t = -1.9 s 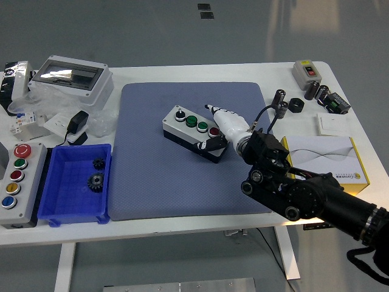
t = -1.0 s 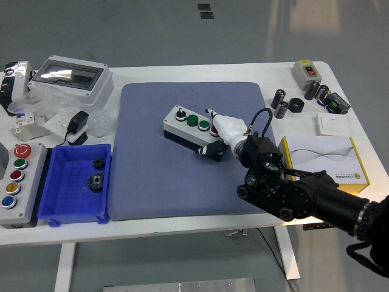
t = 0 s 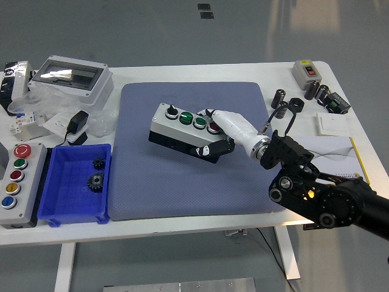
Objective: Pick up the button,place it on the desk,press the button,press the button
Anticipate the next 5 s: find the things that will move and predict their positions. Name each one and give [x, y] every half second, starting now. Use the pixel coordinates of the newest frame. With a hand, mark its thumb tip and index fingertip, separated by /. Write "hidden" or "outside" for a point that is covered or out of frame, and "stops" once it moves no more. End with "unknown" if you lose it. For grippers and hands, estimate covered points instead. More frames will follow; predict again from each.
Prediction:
grey four-button control box: [188, 132] [199, 164] [204, 170] [206, 169] [208, 167] [209, 166] [210, 167] stops
white and black robot hand: [190, 151]/[198, 113] [206, 181]/[203, 143] [211, 187]/[207, 150] [214, 186]/[207, 150] [219, 182]/[206, 145] [221, 181]/[209, 145] [223, 181]/[210, 143] [223, 180]/[211, 141] [224, 176]/[213, 139] [229, 173]/[217, 136] [253, 162]/[238, 125]

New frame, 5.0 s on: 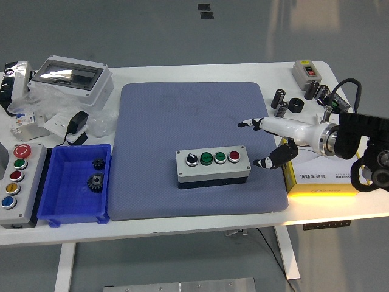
white and black robot hand: [253, 162]/[238, 125] [248, 168]/[230, 141] [243, 168]/[225, 150] [238, 173]/[224, 153] [234, 171]/[215, 152] [253, 124]/[247, 101] [285, 100]/[293, 69] [313, 101]/[320, 78] [320, 102]/[324, 84] [318, 101]/[322, 85] [316, 96]/[328, 80]

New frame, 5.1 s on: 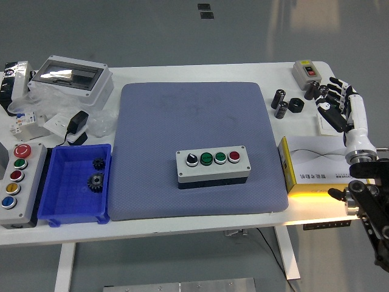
grey four-button control box: [213, 167] [213, 167] [213, 167] [213, 167] [213, 167] [213, 167] [207, 142] [196, 127] stops
white and black robot hand: [316, 94]/[330, 78] [323, 90]/[340, 79] [324, 100]/[328, 87] [307, 103]/[296, 90] [324, 81]/[284, 77] [335, 71]/[283, 71] [351, 72]/[304, 72] [362, 66]/[330, 75] [372, 57]/[355, 64] [366, 50]/[368, 49] [336, 52]/[360, 37]
human hand: outside outside outside outside [72, 25]/[75, 32] [167, 77]/[160, 86] [198, 120]/[195, 148] [186, 99]/[168, 119] outside outside outside

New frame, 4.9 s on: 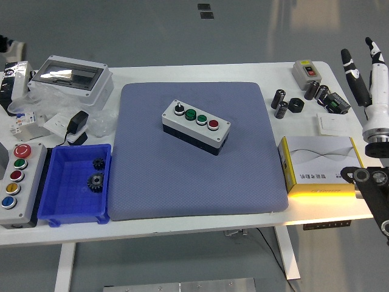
grey four-button control box: [196, 127] [196, 127] [196, 127] [196, 127] [196, 127] [196, 127] [196, 127] [200, 125] [202, 123] [198, 124] [196, 153]
white and black robot hand: [344, 50]/[368, 38] [303, 57]/[331, 33] [256, 75]/[283, 47] [207, 107]/[230, 71] [195, 135]/[210, 96] [188, 140]/[200, 101] [187, 144]/[199, 106] [194, 142]/[205, 104] [197, 139]/[207, 102] [196, 141]/[201, 104] [202, 172]/[195, 131]

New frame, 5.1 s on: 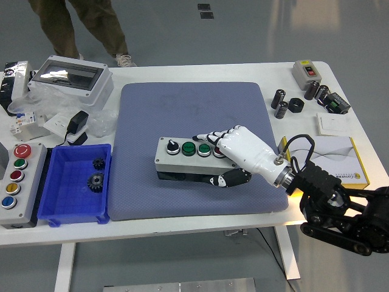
grey four-button control box: [196, 161] [202, 164] [204, 165] [205, 165] [208, 160] [208, 156] stops
white and black robot hand: [203, 179]/[193, 138] [208, 181]/[198, 142] [211, 181]/[201, 144] [213, 181]/[202, 144] [218, 175]/[205, 142] [218, 164]/[206, 140] [225, 159]/[213, 135] [241, 148]/[229, 122] [237, 154]/[223, 129] [232, 161]/[217, 141] [229, 162]/[215, 143]

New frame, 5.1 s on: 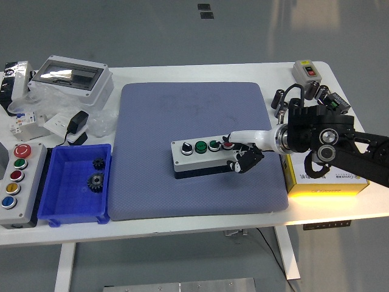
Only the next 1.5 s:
white and black robot hand: [228, 162]/[215, 144] [222, 159]/[207, 143] [210, 128]/[195, 108] [323, 88]/[314, 65]

